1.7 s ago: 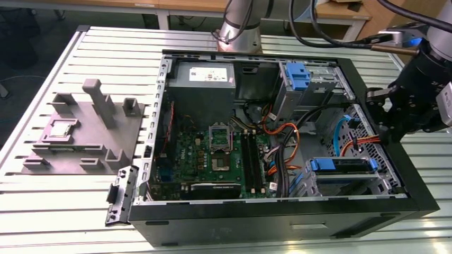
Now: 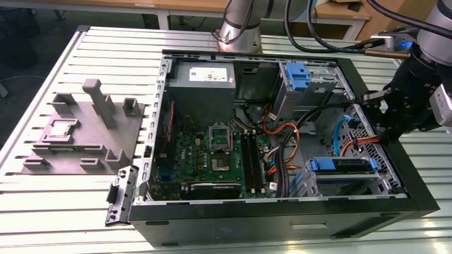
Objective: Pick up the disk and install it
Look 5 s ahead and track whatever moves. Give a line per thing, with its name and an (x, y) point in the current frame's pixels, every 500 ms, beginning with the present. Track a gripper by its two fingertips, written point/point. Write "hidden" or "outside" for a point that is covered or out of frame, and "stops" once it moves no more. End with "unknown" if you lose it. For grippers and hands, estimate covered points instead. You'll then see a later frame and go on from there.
gripper: (383, 137)/(393, 138) (388, 135)/(393, 136) (389, 134)/(394, 134) (385, 134)/(389, 135) (379, 134)/(384, 135) (380, 136)/(385, 137) (380, 138)/(385, 139) (378, 138)/(383, 139) stops

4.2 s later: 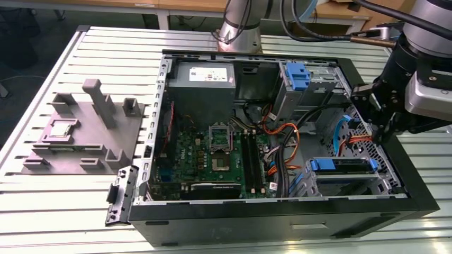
gripper: (378, 138)/(383, 139) (378, 139)/(383, 141) (379, 141)/(383, 143) (379, 143)/(383, 145) (377, 144)/(381, 147) (372, 145)/(377, 147) (372, 145)/(376, 147) stops

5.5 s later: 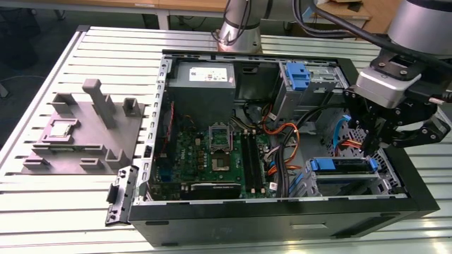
gripper: (368, 148)/(372, 151) (366, 150)/(370, 153) (365, 152)/(369, 155) (363, 152)/(367, 155) (362, 151)/(365, 154) (361, 152)/(364, 155) (360, 153)/(362, 157) stops

